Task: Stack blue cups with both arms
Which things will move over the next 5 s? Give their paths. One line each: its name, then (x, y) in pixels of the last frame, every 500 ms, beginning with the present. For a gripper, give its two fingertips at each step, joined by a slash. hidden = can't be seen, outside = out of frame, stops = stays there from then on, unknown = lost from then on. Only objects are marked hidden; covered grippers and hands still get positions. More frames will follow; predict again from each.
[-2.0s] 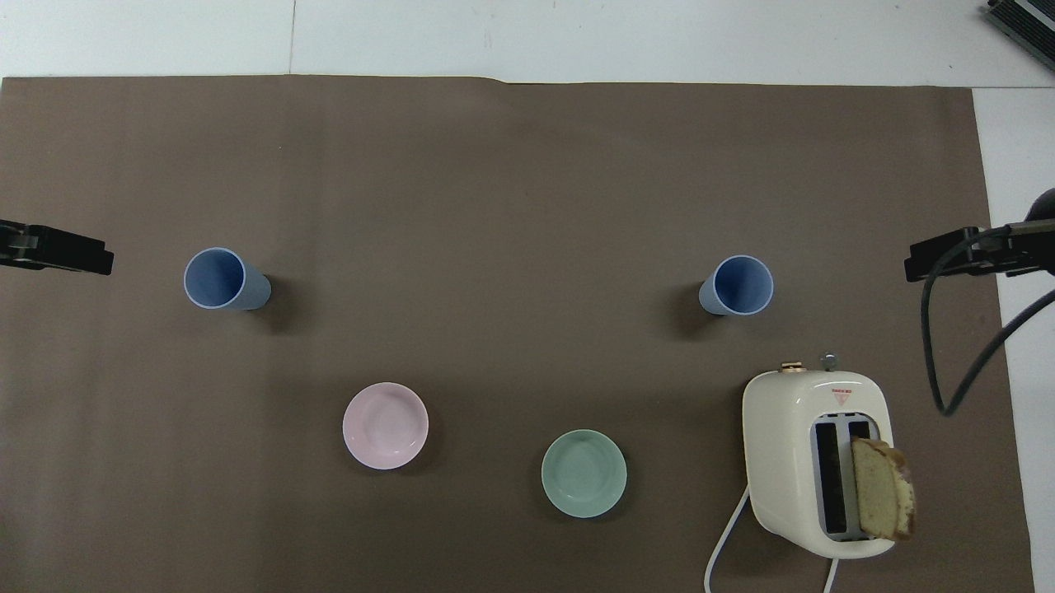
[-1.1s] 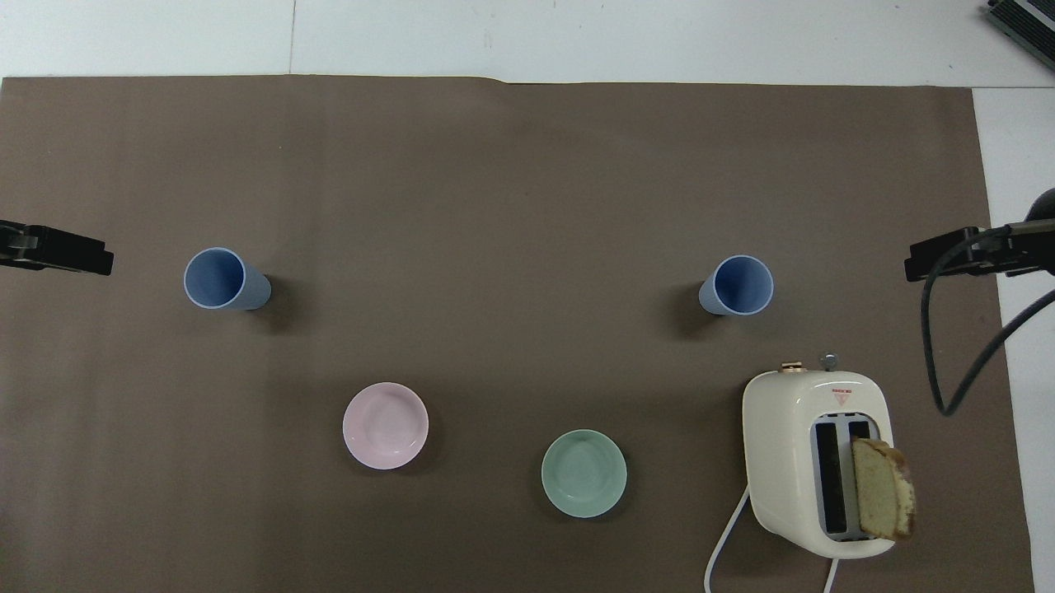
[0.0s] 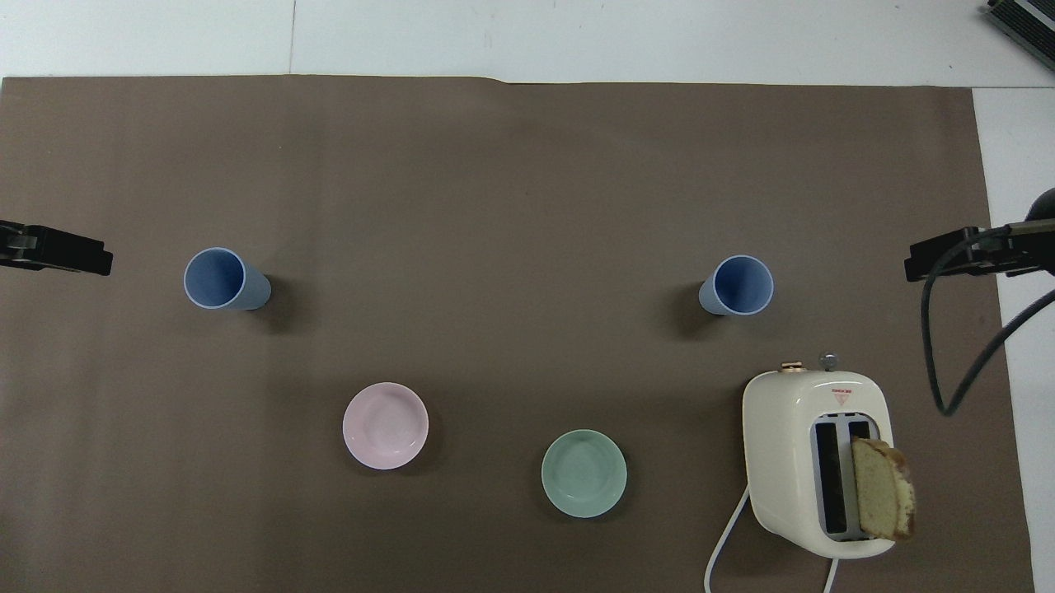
robot's left gripper: (99, 262)/(3, 253) (99, 262)/(3, 253) (99, 262)/(3, 253) (99, 262)/(3, 253) (99, 262)/(3, 253) (97, 262)/(2, 253) (97, 262)/(1, 253) (97, 262)/(1, 253) (91, 262)/outside (78, 262)/outside (98, 269)/(7, 264)

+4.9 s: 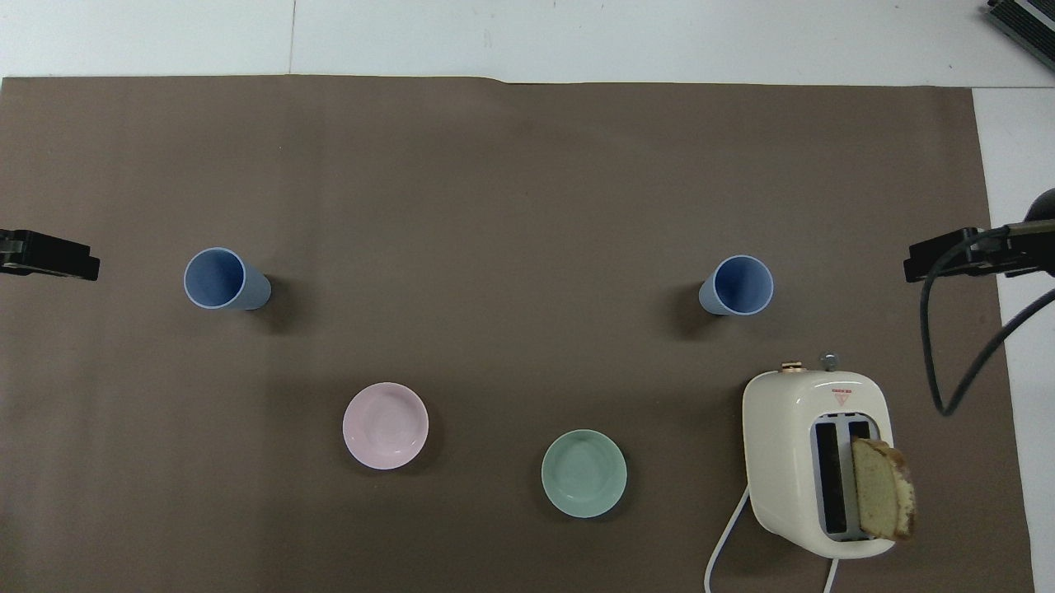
blue cup: (226, 280) (226, 280) (226, 280) (226, 280) (229, 280) (229, 276) (278, 271) (380, 278) (445, 295) (462, 308) (462, 311)
robot's left gripper: (87, 268)/outside (144, 277)/(63, 273) (181, 282)/(109, 278) (215, 277)/(155, 274) (213, 281)/(184, 280) (205, 278)/(203, 278) (233, 265)/(231, 265) (365, 278)/(362, 279) (429, 300)/(427, 300) (441, 312)/(436, 313) (454, 300)/(404, 306)
robot's right gripper: (1004, 266)/(912, 271) (1004, 266)/(912, 271) (1004, 266)/(912, 271) (1004, 266)/(912, 271) (1004, 266)/(912, 271) (1004, 266)/(912, 271) (1004, 266)/(912, 271) (1004, 266)/(912, 271) (1004, 266)/(911, 271) (979, 264)/(890, 270) (918, 271)/(839, 277)

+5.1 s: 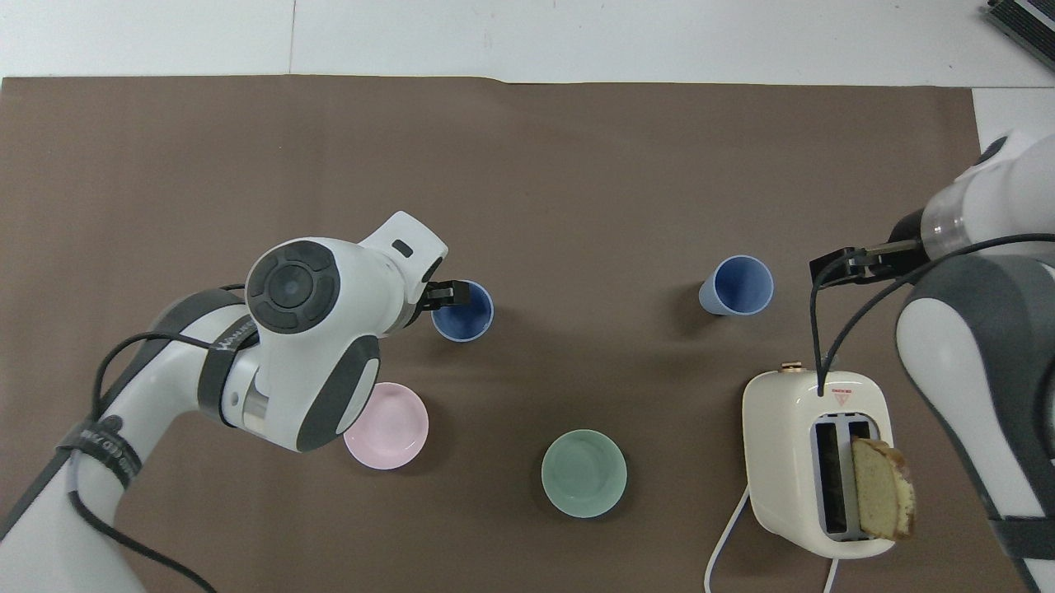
blue cup: (737, 287) (737, 287) (737, 287) (736, 294) (727, 281) (671, 259) (572, 257) (484, 274) (444, 302) (450, 306) (455, 304)
robot's left gripper: (445, 294)/(385, 301) (300, 281)/(225, 283) (180, 273)/(98, 269) (149, 278)/(62, 269) (103, 277)/(13, 267) (90, 267)/outside stops
robot's right gripper: (890, 274)/(815, 281) (831, 273)/(766, 281) (806, 288)/(746, 296) (771, 296)/(748, 300) (757, 285)/(754, 285) (717, 259)/(712, 259) (600, 258)/(595, 258) (514, 281)/(510, 281) (481, 304)/(477, 304) (489, 312)/(484, 311) (493, 308)/(489, 308)

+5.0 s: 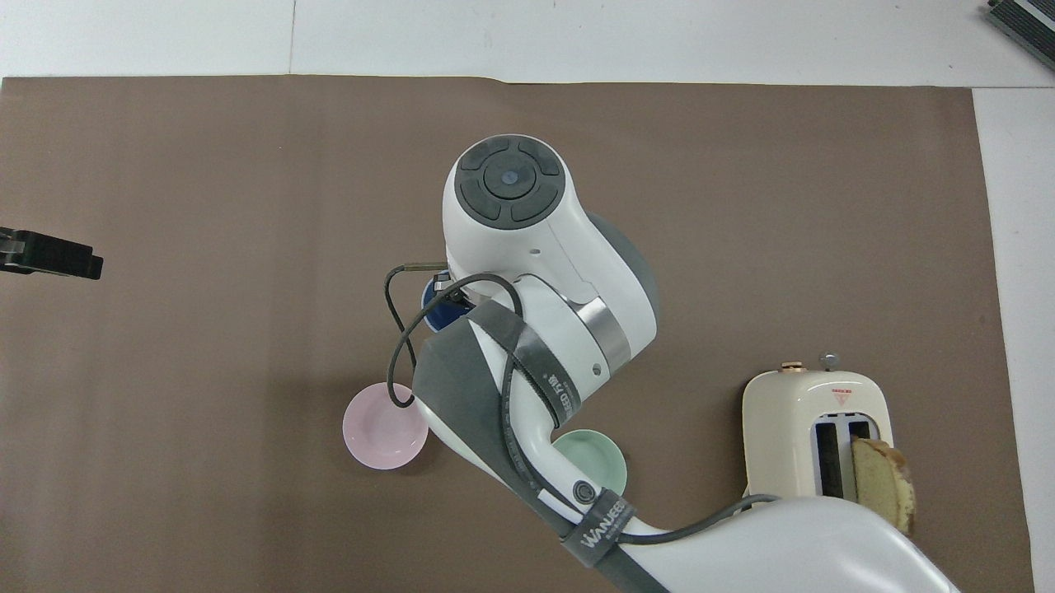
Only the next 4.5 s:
robot's right gripper: (492, 309)/(488, 309) (494, 303)/(489, 303) (491, 315)/(486, 314) (521, 315)/(465, 313) (637, 258)/(563, 258) (807, 218)/(722, 221) (950, 215)/(857, 222) (972, 243)/(882, 246) stops

